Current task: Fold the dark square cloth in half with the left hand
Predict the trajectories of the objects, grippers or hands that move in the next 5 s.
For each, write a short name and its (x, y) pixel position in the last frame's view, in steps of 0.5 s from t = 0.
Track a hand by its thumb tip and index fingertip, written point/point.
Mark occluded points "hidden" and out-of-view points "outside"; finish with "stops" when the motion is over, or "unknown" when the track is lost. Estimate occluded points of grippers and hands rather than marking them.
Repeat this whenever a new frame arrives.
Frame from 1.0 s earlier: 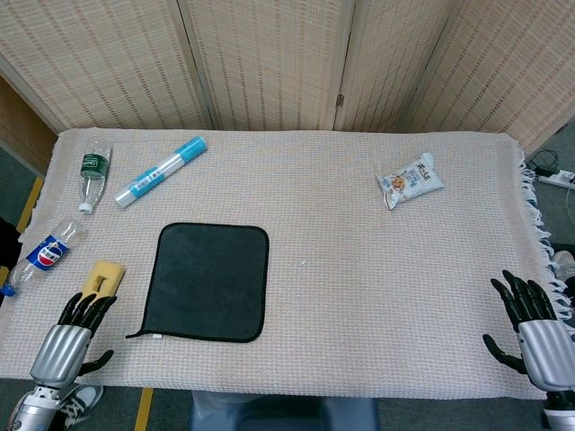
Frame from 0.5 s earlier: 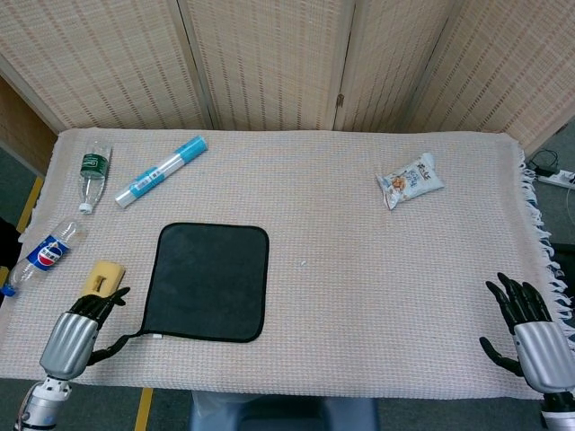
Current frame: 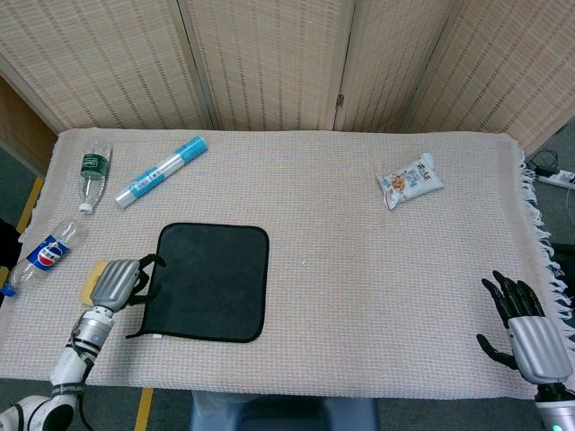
dark and yellow cloth: (208, 282) (208, 282) (208, 282) (208, 282) (208, 282) (208, 283) (208, 283) (208, 284) (207, 291) (206, 301) (205, 304)
left robot hand: (160, 286)/(165, 265) (185, 255)/(190, 233) (193, 237)/(199, 216) (206, 231)/(211, 221) (206, 233)/(208, 225) (203, 233)/(206, 227) (203, 231)/(206, 224) (205, 240)/(208, 233) (200, 272)/(205, 264) (195, 300)/(199, 293) (191, 312)/(196, 304)
right robot hand: (478, 335)/(482, 279) (489, 328)/(497, 273) (505, 324)/(518, 268) (511, 323)/(526, 268) (511, 325)/(526, 269) (510, 326)/(526, 270) (510, 326)/(525, 270) (504, 330)/(517, 273) (500, 335)/(510, 278) (491, 340)/(500, 283) (491, 341)/(500, 284)

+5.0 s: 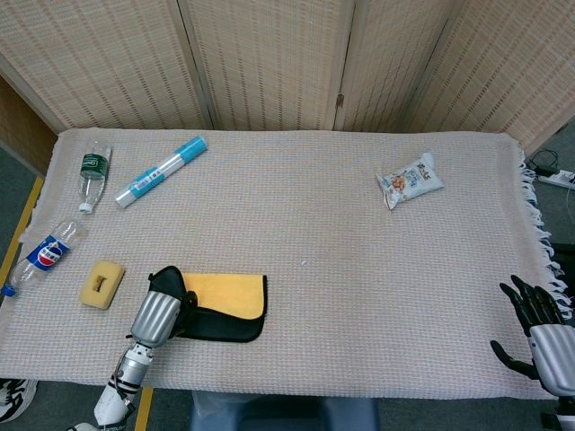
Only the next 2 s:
left robot hand: (191, 312)/(196, 304) (186, 318)/(191, 311) (185, 328)/(190, 316) (181, 330)/(191, 307) (158, 325)/(165, 297)

